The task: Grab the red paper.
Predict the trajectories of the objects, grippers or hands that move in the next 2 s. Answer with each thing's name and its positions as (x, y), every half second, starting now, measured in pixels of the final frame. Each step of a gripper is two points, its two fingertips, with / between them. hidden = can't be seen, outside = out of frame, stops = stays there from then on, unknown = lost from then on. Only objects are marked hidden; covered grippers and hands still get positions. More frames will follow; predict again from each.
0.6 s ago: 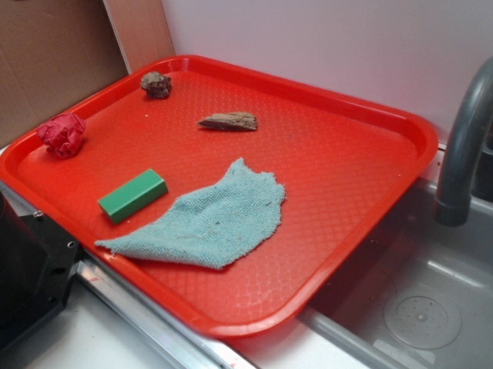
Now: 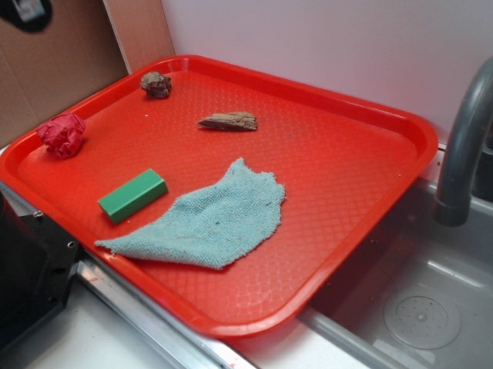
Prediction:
crumpled red paper: (62, 135) (62, 135) (62, 135) (67, 133) (74, 128)
robot's right gripper: outside/(35, 27) (24, 69)/(72, 81) (36, 121)/(88, 124) (49, 136)/(98, 138) (65, 133)/(100, 136)

